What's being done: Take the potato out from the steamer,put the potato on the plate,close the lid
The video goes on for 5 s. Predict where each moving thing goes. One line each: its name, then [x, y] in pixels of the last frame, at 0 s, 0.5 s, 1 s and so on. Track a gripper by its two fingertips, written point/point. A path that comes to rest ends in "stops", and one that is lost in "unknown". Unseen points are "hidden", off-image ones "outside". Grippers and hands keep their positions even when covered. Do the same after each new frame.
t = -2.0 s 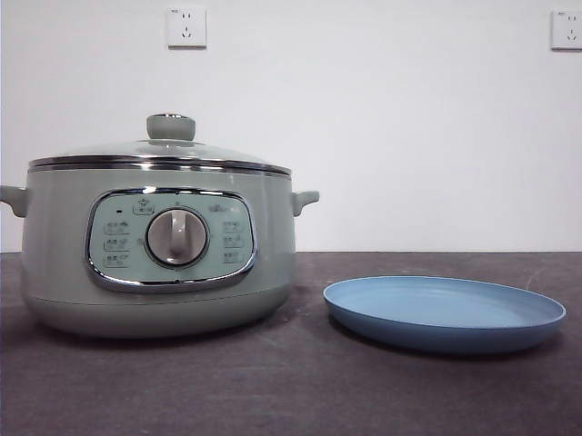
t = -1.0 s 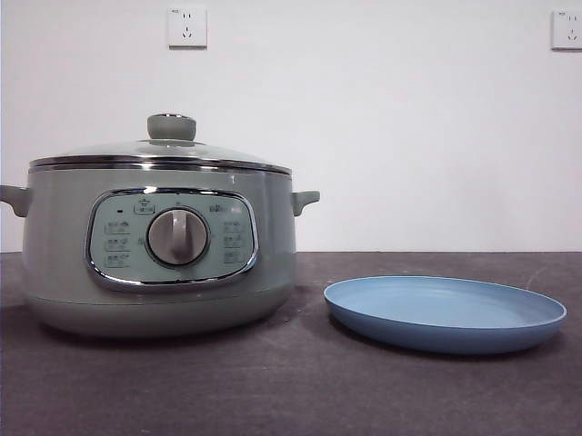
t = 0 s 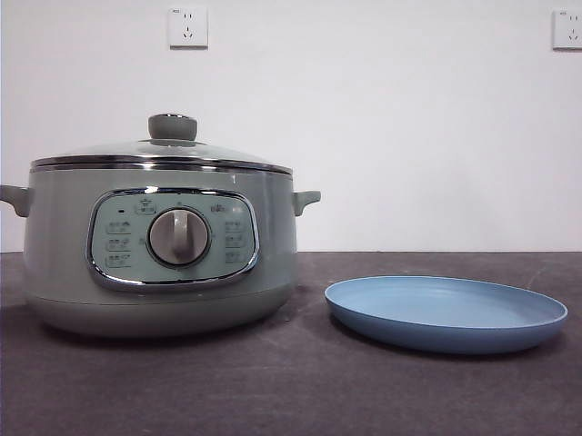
glass lid with grey knob: [162, 154] [162, 154] [162, 154] [162, 154] [162, 134] [164, 2] hidden hidden hidden hidden hidden
left gripper: outside [121, 81]/[184, 45] [139, 142]/[207, 134] [151, 135]/[195, 136] [150, 106]/[195, 112] outside outside outside outside outside outside
right gripper: outside outside outside outside outside outside outside [165, 58]/[241, 99] [142, 193]/[223, 214] [195, 121]/[247, 122] outside

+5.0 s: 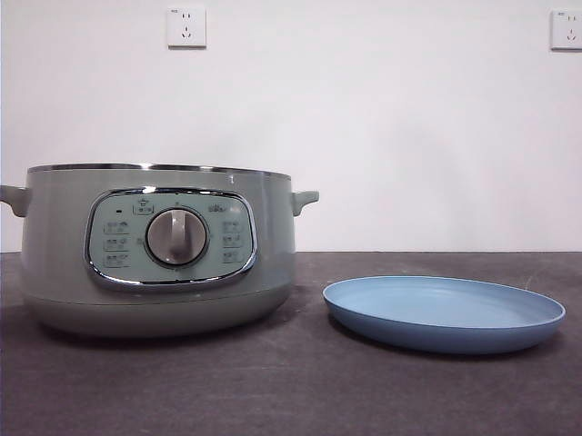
glass lid with grey knob: hidden hidden hidden hidden hidden [173, 32] [170, 104] [170, 149] [163, 152] stops
orange-brown potato: hidden [442, 54] [442, 232] [449, 277] [447, 293] stops
left gripper: outside outside outside outside outside outside [161, 72]/[204, 75] [160, 127]/[204, 128] [152, 134]/[195, 135] [148, 127]/[196, 123] [150, 115]/[202, 105]
right gripper: outside [415, 45]/[469, 35] [406, 225]/[463, 211] [406, 274]/[478, 267] [412, 163]/[493, 179] [429, 49]/[513, 77] outside outside outside outside outside

